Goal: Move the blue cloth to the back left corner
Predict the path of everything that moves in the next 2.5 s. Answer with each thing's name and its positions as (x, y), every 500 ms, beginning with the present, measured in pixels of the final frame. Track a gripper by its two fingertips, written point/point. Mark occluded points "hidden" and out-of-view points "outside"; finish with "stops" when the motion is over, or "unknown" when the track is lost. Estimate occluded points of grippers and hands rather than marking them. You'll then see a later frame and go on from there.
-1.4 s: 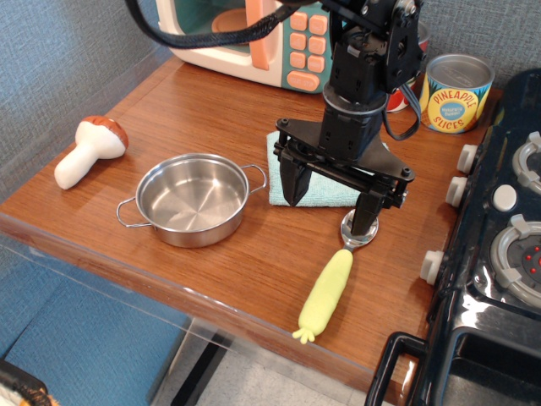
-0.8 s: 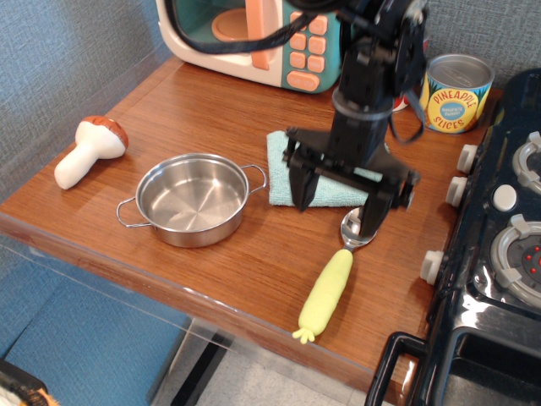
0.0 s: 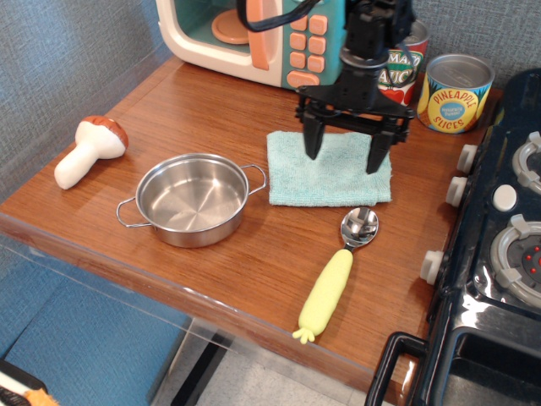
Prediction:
light blue cloth: (329, 169) (322, 157) (294, 135) (255, 118) (231, 117) (208, 115)
black robot gripper: (312, 158)/(371, 173) (297, 148)/(350, 160) (265, 127)/(312, 137) (230, 105)/(275, 115) (208, 92)/(254, 105) (186, 79)/(233, 95)

